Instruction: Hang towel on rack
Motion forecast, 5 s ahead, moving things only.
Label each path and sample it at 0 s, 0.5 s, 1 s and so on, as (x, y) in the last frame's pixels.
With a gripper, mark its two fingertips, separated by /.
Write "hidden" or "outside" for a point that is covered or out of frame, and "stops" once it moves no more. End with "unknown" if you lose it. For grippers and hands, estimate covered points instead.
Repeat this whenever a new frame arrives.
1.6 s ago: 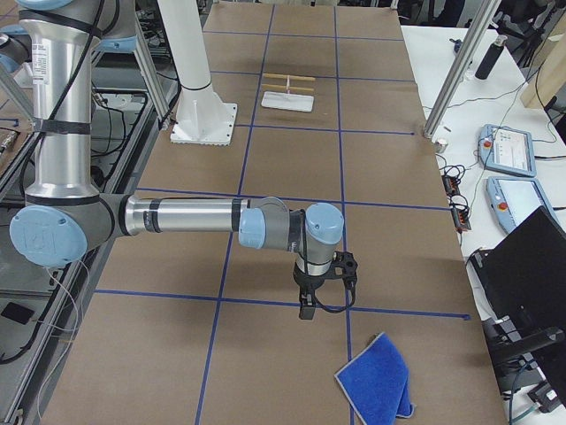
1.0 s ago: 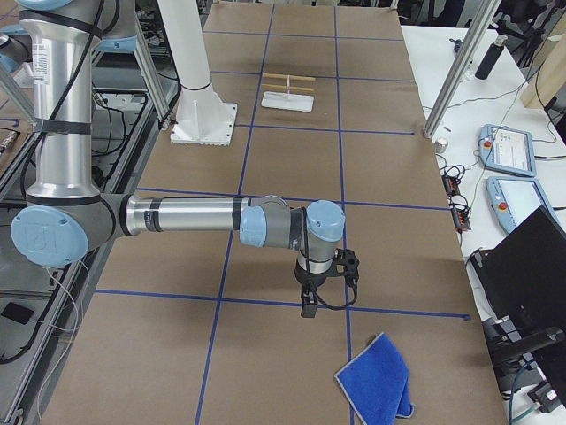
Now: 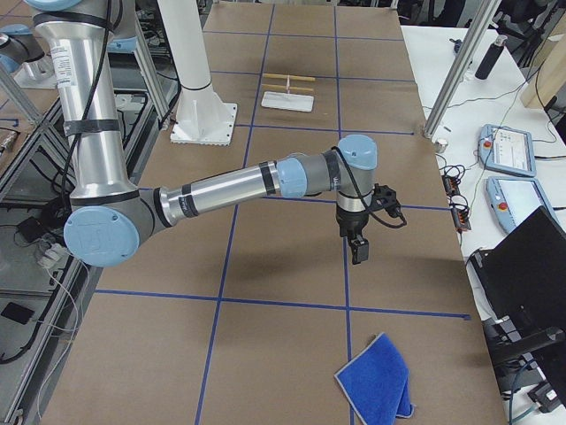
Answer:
blue towel: (377, 382) (377, 382) (377, 382) (377, 382) (377, 382) (377, 383) (378, 383) (385, 363) (388, 320) (389, 263) (383, 212)
robot's left gripper: outside/(331, 2) outside outside outside outside outside outside outside outside outside (353, 17)/(348, 18)
robot's right gripper: (343, 238)/(355, 264) (351, 252)/(364, 278) (365, 299)/(381, 326) (373, 316)/(390, 340) (374, 329)/(391, 352) (377, 338)/(388, 353) (384, 345)/(384, 346) (397, 328)/(397, 328) (406, 292)/(406, 292) (406, 234)/(406, 234) (391, 174)/(391, 174)

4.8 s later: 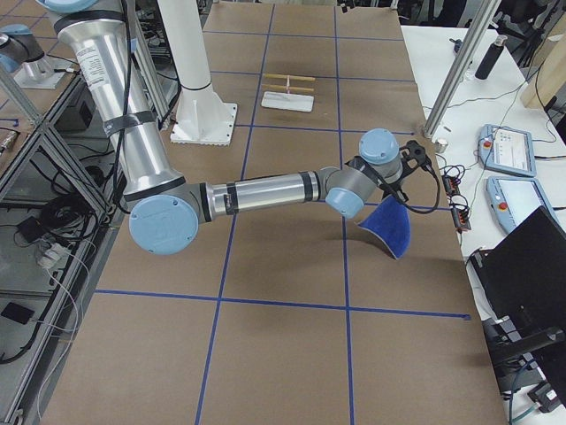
blue towel: (389, 226) (370, 186) (352, 146) (334, 112) (321, 101) (311, 92) (313, 92) (314, 91) (316, 91) stops
robot's left gripper: (355, 8)/(348, 12) (347, 32)/(348, 27) (335, 58)/(342, 54) (329, 67)/(337, 64) (322, 76)/(330, 72) (320, 79)/(328, 76) stops
robot's right gripper: (396, 194)/(397, 195) (379, 143)/(379, 143) (355, 107)/(355, 108) (334, 85)/(334, 85) (317, 70)/(317, 70) (312, 66)/(312, 67) (312, 66)/(312, 66) (314, 65)/(314, 66) (319, 65)/(319, 65) (321, 61)/(321, 62) (321, 60)/(321, 61)

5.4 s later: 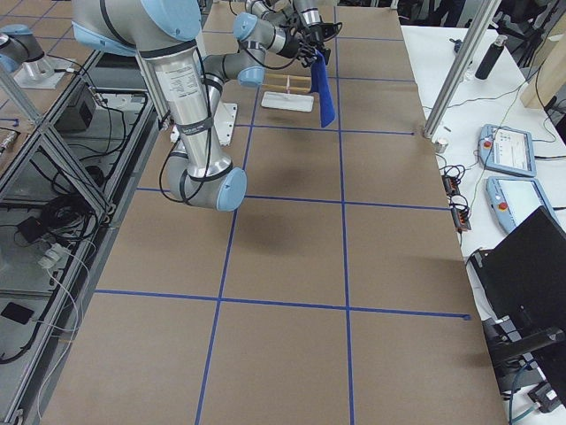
blue towel: (323, 90) (327, 89) (331, 87) (319, 78) (306, 71) (304, 78) (305, 84) (306, 89) stops
robot's left gripper: (325, 78)/(326, 78) (332, 75)/(333, 75) (338, 70)/(339, 70) (322, 66)/(323, 66) (312, 67)/(312, 67) (308, 68)/(308, 68) (313, 69)/(309, 70) (331, 58)/(324, 64) (352, 25)/(344, 34) (353, 0)/(347, 10) outside
robot's right gripper: (320, 59)/(320, 60) (311, 55)/(315, 67) (310, 74)/(315, 93) (336, 116)/(341, 133) (358, 167)/(371, 184) (367, 204)/(383, 224) (367, 213)/(382, 235) (358, 234)/(369, 260) (338, 258)/(346, 286) (334, 266)/(340, 295) (329, 273)/(331, 304)

